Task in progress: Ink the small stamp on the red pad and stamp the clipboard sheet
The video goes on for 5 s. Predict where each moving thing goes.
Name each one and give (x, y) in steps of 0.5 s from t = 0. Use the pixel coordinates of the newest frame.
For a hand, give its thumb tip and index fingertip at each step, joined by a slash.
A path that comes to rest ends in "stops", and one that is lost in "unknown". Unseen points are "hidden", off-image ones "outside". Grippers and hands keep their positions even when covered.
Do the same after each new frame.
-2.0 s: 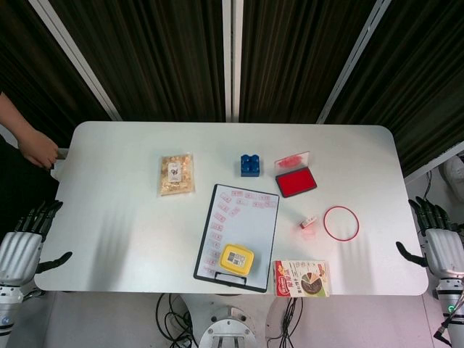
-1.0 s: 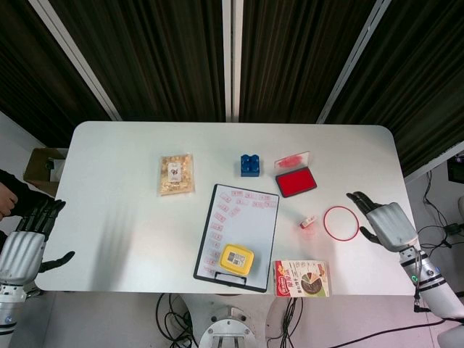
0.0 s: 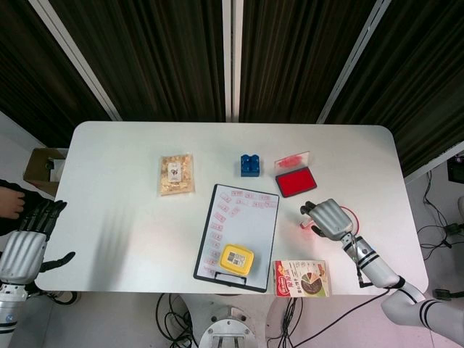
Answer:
small red and white stamp: (308, 223) (308, 222) (307, 220) (306, 204) (305, 178) (298, 179) (297, 178) (292, 182) (271, 197) (257, 211) (243, 215)
left robot hand: (75, 253)/(66, 202) (74, 253)/(65, 202) (72, 253)/(62, 202) (69, 252)/(59, 201) (67, 251)/(56, 200) (68, 249)/(58, 199) (67, 249)/(56, 199) (67, 250)/(56, 199) (67, 251)/(56, 200) (64, 252)/(51, 201) (59, 252)/(46, 201)
right robot hand: (312, 227)/(302, 212) (310, 225)/(302, 215) (309, 223)/(303, 215) (308, 208)/(304, 201) (305, 182)/(302, 173) (298, 183)/(293, 174) (296, 183)/(291, 174) (292, 185)/(287, 176) (272, 200)/(266, 192) (257, 215)/(249, 207) (243, 219)/(232, 210)

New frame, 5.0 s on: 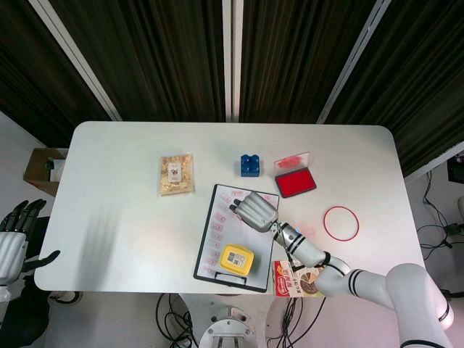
small red and white stamp: (243, 215) (241, 217) (241, 217) (241, 217) (241, 217) (241, 217) (241, 217) (259, 208) (290, 210) (309, 227) (310, 232)
left robot hand: (59, 252)/(46, 201) (58, 252)/(44, 202) (58, 251)/(44, 201) (59, 251)/(45, 200) (58, 251)/(44, 200) (59, 252)/(44, 201) (57, 252)/(44, 201) (61, 252)/(47, 201) (66, 252)/(53, 201) (69, 253)/(58, 202) (69, 254)/(58, 202)
right robot hand: (243, 219)/(232, 210) (241, 220)/(230, 210) (241, 220)/(230, 209) (241, 220)/(230, 209) (241, 220)/(230, 209) (241, 221)/(231, 210) (242, 221)/(231, 211) (260, 211)/(253, 202) (292, 213)/(287, 205) (311, 229)/(306, 221) (312, 235)/(306, 227)
human hand: outside outside outside outside (18, 296)/(27, 297) (26, 286)/(36, 288) (26, 284)/(35, 285) (27, 285)/(35, 288) (26, 286)/(33, 289) outside outside

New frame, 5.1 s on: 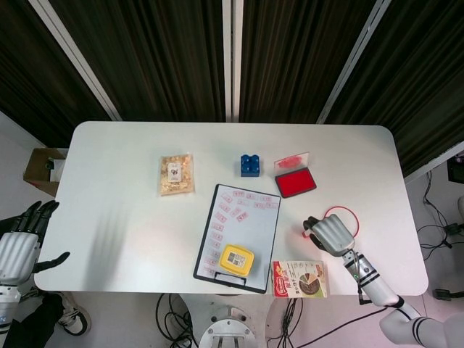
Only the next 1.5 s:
right robot hand: (311, 236)/(305, 228) (312, 241)/(301, 225) (312, 241)/(299, 223) (332, 237)/(320, 204)

